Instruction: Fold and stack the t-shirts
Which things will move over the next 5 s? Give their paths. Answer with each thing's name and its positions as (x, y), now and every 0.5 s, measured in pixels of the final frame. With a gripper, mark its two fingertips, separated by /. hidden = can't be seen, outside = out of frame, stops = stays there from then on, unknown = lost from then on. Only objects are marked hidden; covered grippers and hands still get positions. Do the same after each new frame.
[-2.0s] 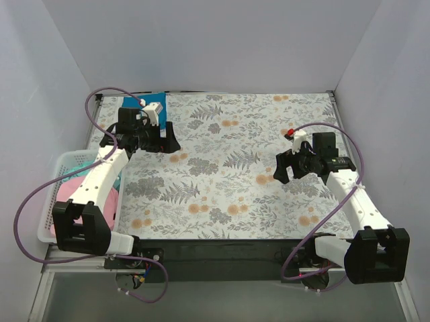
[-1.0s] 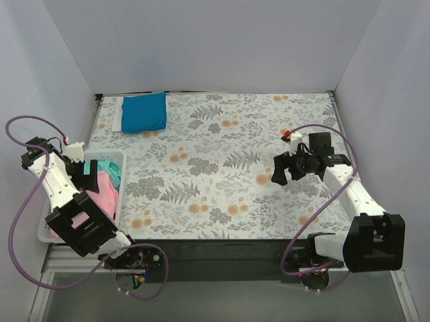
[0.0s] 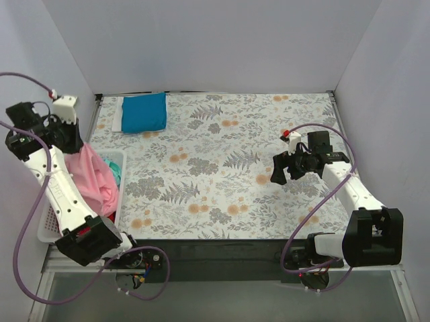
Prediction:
pink t-shirt: (90, 181) (152, 95) (211, 132) (212, 169) (212, 169) (220, 172) (222, 173) (222, 173) (222, 173) (222, 173) (222, 166)
robot's left gripper: (82, 143)/(84, 143) (156, 33)/(157, 34) (166, 93)/(173, 95) (170, 170)/(181, 174) (167, 175)/(177, 180) (166, 167)/(177, 171) (172, 121)/(182, 123) (170, 124)/(180, 125) (172, 123)/(181, 125) (176, 123)/(180, 124) (182, 125)/(183, 125)
robot's right gripper: (271, 179)/(287, 171) (272, 178)/(287, 170) (276, 175)/(293, 166) (268, 184)/(279, 170) (269, 185)/(275, 177) (282, 209)/(284, 200) (284, 148)/(291, 140) (282, 141)/(288, 135) (282, 147)/(287, 141) (284, 144)/(284, 144) (284, 144)/(284, 144)

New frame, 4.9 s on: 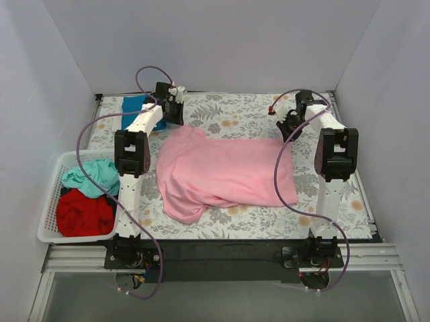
pink t-shirt: (222, 172) (226, 123) (219, 109) (220, 138) (223, 168) (225, 184) (225, 183) (225, 192) (225, 195) stops
robot's left gripper: (182, 124)/(183, 124) (155, 76)/(156, 76) (121, 81)/(123, 82) (89, 55)/(92, 56) (150, 91)/(152, 92) (173, 114)/(174, 114) (174, 117)/(175, 118) (172, 141)/(173, 141) (169, 174)/(170, 175) (167, 164)/(168, 165) (166, 172)/(169, 176)
robot's right gripper: (285, 142)/(285, 142) (304, 85)/(304, 85) (347, 82)/(347, 82) (371, 66)/(371, 66) (306, 111)/(306, 111) (288, 127)/(288, 127) (290, 124)/(290, 124) (292, 140)/(292, 140) (292, 155)/(292, 155) (292, 158)/(292, 158) (294, 169)/(294, 161)

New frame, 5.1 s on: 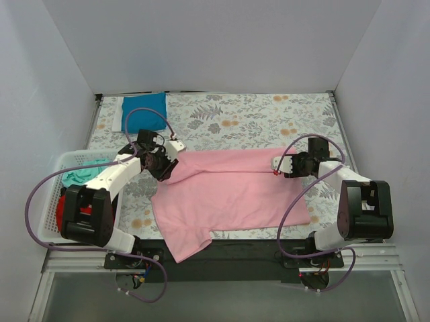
pink t-shirt: (225, 195) (225, 195) (225, 195) (225, 195) (225, 195) (225, 195) (228, 187) (231, 169) stops
robot's left gripper: (166, 172)/(170, 177) (182, 160)/(189, 165) (197, 173)/(201, 176) (200, 168)/(205, 175) (174, 162)/(181, 165) (168, 164)/(175, 167) (169, 159)/(175, 162) (178, 140)/(185, 144) (182, 171)/(188, 182) (182, 190)/(187, 201) (184, 207)/(187, 220)
robot's right gripper: (294, 169)/(294, 160) (293, 152)/(295, 145) (291, 161)/(293, 156) (293, 156)/(296, 153) (293, 166)/(295, 163) (294, 167)/(296, 164) (295, 158)/(297, 155) (294, 144)/(301, 137) (301, 174)/(304, 164) (300, 195)/(302, 186) (303, 191)/(303, 191)

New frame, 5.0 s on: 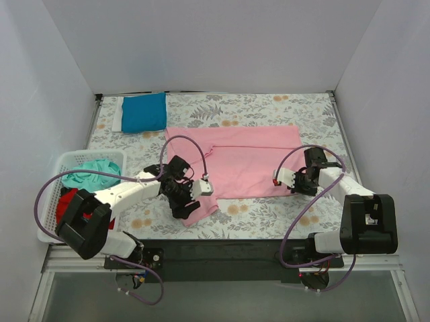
pink t-shirt: (231, 168) (231, 168) (232, 166) (233, 162) (235, 159) (235, 157) (234, 155) stops
robot's left gripper: (185, 206)/(187, 218) (186, 214)/(186, 216) (185, 201)/(185, 202) (185, 167)/(185, 168) (187, 153)/(187, 154) (183, 150)/(184, 151) (183, 148)/(183, 149) (181, 152)/(181, 153) (179, 152)/(180, 153) (178, 154)/(178, 155) (175, 150)/(176, 153)
robot's right gripper: (303, 191)/(303, 191) (303, 192)/(303, 192) (305, 195)/(305, 195) (303, 173)/(303, 173) (301, 166)/(301, 166) (301, 163)/(301, 163) (301, 157)/(301, 157) (300, 157)/(300, 157) (299, 154)/(299, 154) (297, 150)/(297, 150) (296, 153)/(297, 148)

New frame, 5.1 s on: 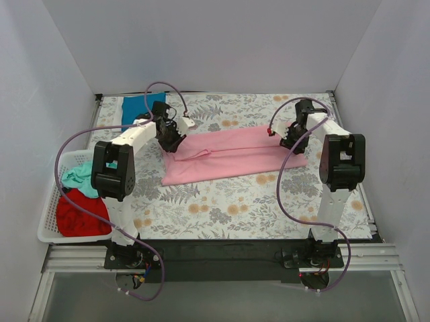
pink t-shirt: (232, 154) (232, 154) (232, 154) (232, 154) (232, 154) (232, 154) (233, 158) (233, 166) (237, 168) (247, 164) (249, 166)
robot's left gripper: (174, 149)/(175, 152) (175, 147)/(179, 149) (195, 158)/(199, 159) (201, 139)/(205, 141) (189, 132)/(192, 133) (188, 151)/(190, 153) (197, 135)/(200, 136) (191, 146)/(193, 147) (188, 167)/(189, 168) (200, 137)/(202, 138) (216, 157)/(217, 157)
robot's right gripper: (296, 154)/(298, 147) (296, 144)/(296, 143) (290, 157)/(291, 156) (290, 157)/(291, 157) (287, 146)/(288, 145) (279, 142)/(280, 141) (283, 157)/(283, 157) (285, 155)/(285, 155) (293, 176)/(293, 176) (290, 180)/(291, 179) (292, 188)/(292, 188)

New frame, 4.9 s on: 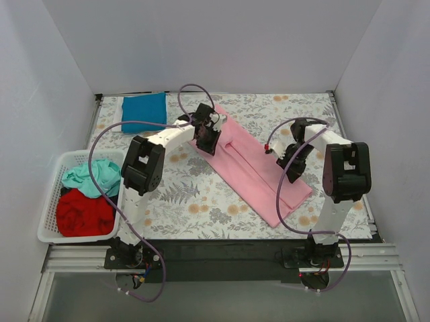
pink t-shirt: (249, 165) (245, 169) (229, 168) (228, 168) (228, 162) (226, 146) stops
robot's left gripper: (212, 154)/(214, 154) (210, 147)/(211, 147) (206, 139)/(209, 140) (208, 144)/(210, 145) (206, 147)/(208, 147) (205, 131)/(208, 132) (197, 107)/(210, 119) (194, 181)/(196, 199) (196, 189)/(197, 202) (198, 193)/(197, 198) (198, 193)/(198, 198)
robot's right gripper: (291, 182)/(291, 182) (278, 207)/(278, 207) (238, 198)/(238, 195) (239, 150)/(240, 149) (243, 150)/(244, 149) (242, 136)/(244, 134) (245, 110)/(255, 90) (248, 207)/(243, 192) (247, 209)/(243, 198) (242, 200)/(241, 196) (246, 208)/(241, 192)

